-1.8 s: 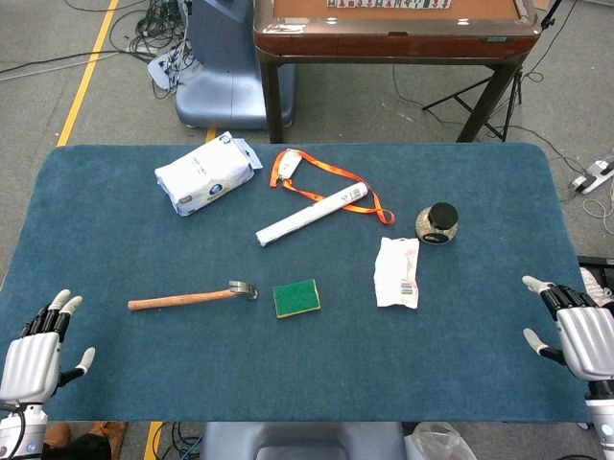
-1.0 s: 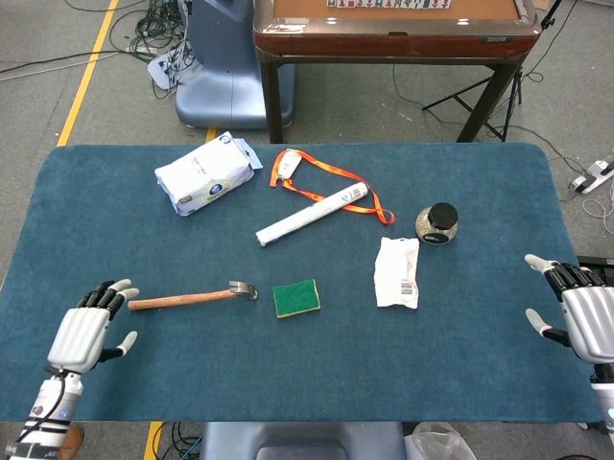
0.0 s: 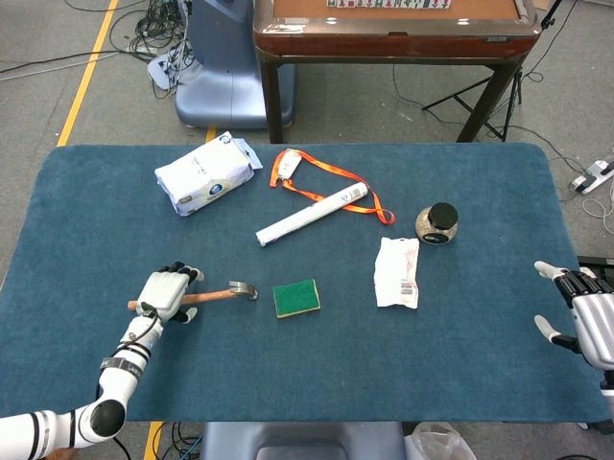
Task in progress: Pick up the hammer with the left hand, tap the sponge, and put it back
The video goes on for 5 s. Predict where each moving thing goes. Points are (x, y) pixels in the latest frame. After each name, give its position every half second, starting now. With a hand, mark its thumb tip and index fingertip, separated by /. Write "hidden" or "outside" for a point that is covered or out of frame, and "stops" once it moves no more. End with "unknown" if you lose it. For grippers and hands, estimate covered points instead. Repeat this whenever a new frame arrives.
wooden-handled claw hammer: (194, 298) (194, 298) (194, 298) (194, 297) (194, 293) (192, 290) (193, 286) (200, 285) (210, 277) (216, 274) (217, 277)
left robot hand: (196, 310)/(201, 278) (204, 311)/(209, 284) (206, 308)/(210, 287) (209, 303)/(213, 288) (211, 298)/(215, 285) (217, 288)/(216, 277) (219, 288)/(220, 278) (226, 288)/(228, 277) (234, 282)/(237, 270) (238, 281)/(243, 269) (241, 287)/(246, 275)
right robot hand: (536, 317)/(536, 264) (542, 319)/(542, 265) (543, 319)/(544, 265) (546, 321)/(548, 267) (548, 321)/(550, 267) (543, 320)/(544, 267) (543, 321)/(545, 267) stops

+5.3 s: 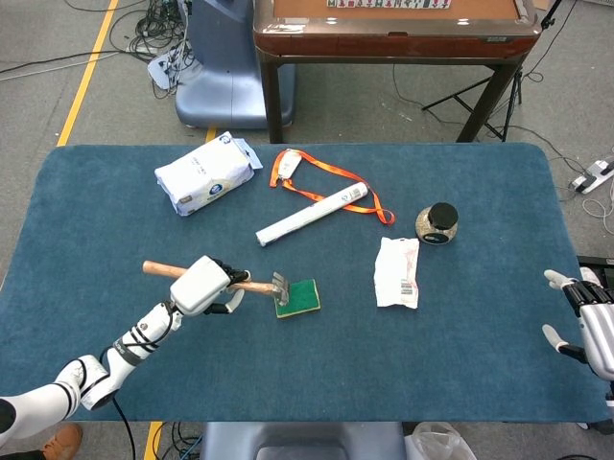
wooden-handled claw hammer: (218, 280) (226, 281) (234, 278) (237, 278) (236, 279) (233, 273) (225, 267) (226, 276) (217, 272) (194, 262) (184, 270)
left robot hand: (242, 290)/(248, 279) (250, 291)/(257, 279) (259, 288)/(265, 277) (261, 289)/(268, 278) (261, 291)/(269, 279) (257, 283)/(264, 272) (249, 276)/(255, 264) (251, 285)/(256, 275) (242, 281)/(248, 270) (221, 267)/(225, 256) (197, 272)/(198, 252)

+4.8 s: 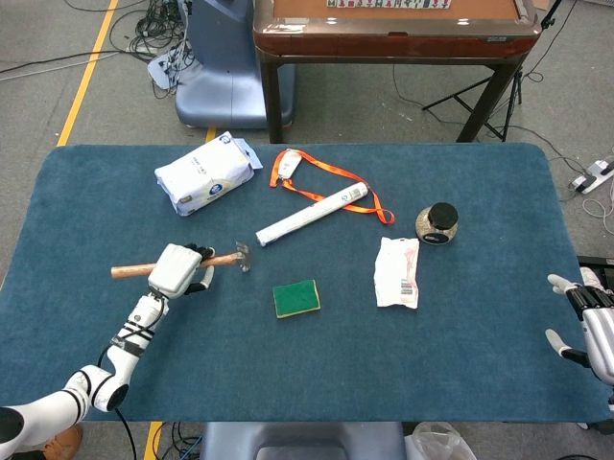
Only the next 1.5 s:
wooden-handled claw hammer: (182, 264) (186, 279) (188, 287) (188, 287)
left robot hand: (211, 266)/(213, 255) (176, 281)/(176, 247) (133, 311)/(127, 264) (100, 341)/(88, 296)
right robot hand: (548, 332)/(549, 277) (542, 333)/(542, 279) (532, 334)/(530, 280) (522, 334)/(518, 281)

